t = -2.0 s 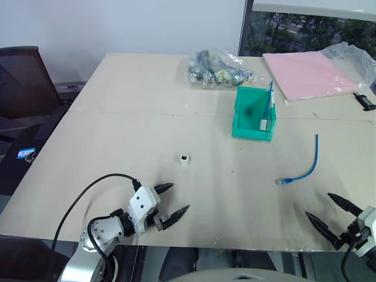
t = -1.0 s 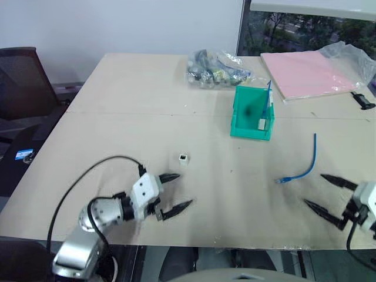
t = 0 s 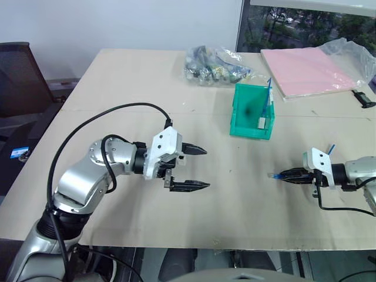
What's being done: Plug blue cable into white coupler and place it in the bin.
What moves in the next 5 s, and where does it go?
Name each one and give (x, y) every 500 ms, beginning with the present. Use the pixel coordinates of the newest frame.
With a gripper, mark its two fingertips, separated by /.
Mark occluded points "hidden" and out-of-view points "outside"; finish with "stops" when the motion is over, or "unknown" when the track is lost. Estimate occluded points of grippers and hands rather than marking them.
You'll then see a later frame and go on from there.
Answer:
blue cable: (305, 168) (264, 158) (263, 158) (263, 158) (261, 156) (274, 145) (274, 143) (281, 140) (288, 130) (281, 129) (280, 129)
left gripper: (207, 153)/(210, 184) (208, 148)/(211, 177) (237, 157)/(241, 182) (240, 160)/(241, 177) (236, 161)/(237, 164) (254, 150)/(255, 153) (255, 150)/(256, 152) (254, 146)/(257, 152) (186, 144)/(199, 155) (171, 153)/(188, 160) (179, 152)/(194, 157)
right gripper: (277, 178)/(278, 175) (237, 167)/(239, 156) (273, 184)/(287, 162) (275, 192)/(293, 171) (267, 186)/(286, 170) (259, 146)/(267, 144) (254, 144)/(257, 142) (255, 143)/(258, 141) (265, 132)/(267, 130) (259, 133)/(261, 131) (257, 133)/(260, 132)

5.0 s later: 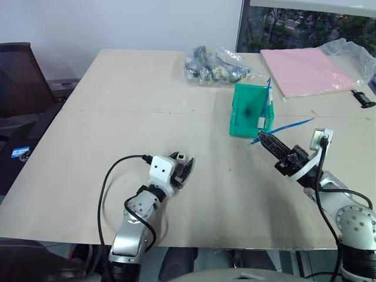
blue cable: (280, 129) (267, 114) (264, 119) (264, 122) (263, 125) (262, 126) (260, 127) (271, 138) (275, 147) (283, 140) (277, 146)
white coupler: (182, 159) (211, 155) (241, 162) (238, 164) (236, 166) (235, 166) stops
left gripper: (179, 152)/(194, 157) (216, 152)/(220, 158) (244, 163)/(247, 170) (241, 165)/(243, 172) (239, 166)/(240, 175) stops
right gripper: (257, 133)/(260, 132) (235, 130)/(237, 126) (231, 149)/(233, 145) (234, 155)/(235, 150) (235, 159)/(236, 154) (236, 157)/(237, 153) (236, 156)/(238, 152) (236, 159)/(238, 155) (234, 163)/(236, 158) (241, 161)/(243, 156) (239, 167)/(240, 163)

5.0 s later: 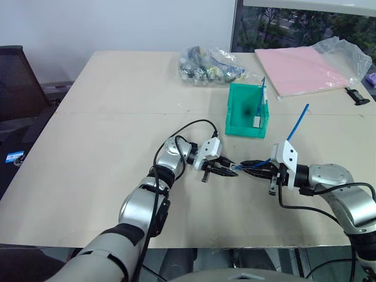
blue cable: (277, 146) (277, 144) (273, 139) (276, 140) (275, 139) (275, 138) (274, 138) (274, 138) (273, 137) (271, 136) (269, 134)

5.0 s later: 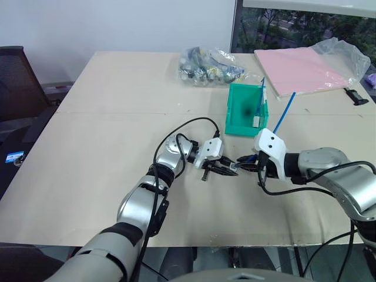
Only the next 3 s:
blue cable: (269, 134) (257, 127) (255, 128) (256, 130) (256, 130) (261, 101) (267, 72)
white coupler: (233, 167) (233, 167) (233, 167) (232, 167) (230, 167) (239, 140) (248, 112)
left gripper: (236, 166)/(238, 175) (236, 166)/(238, 175) (236, 166)/(238, 175) (235, 165)/(237, 175) (233, 163)/(235, 176) (215, 136)/(224, 150) (197, 110)/(213, 124)
right gripper: (236, 164)/(237, 160) (231, 163)/(232, 157) (230, 163)/(231, 158) (230, 161)/(231, 156) (230, 159)/(231, 154) (240, 123)/(241, 119) (250, 87)/(251, 84)

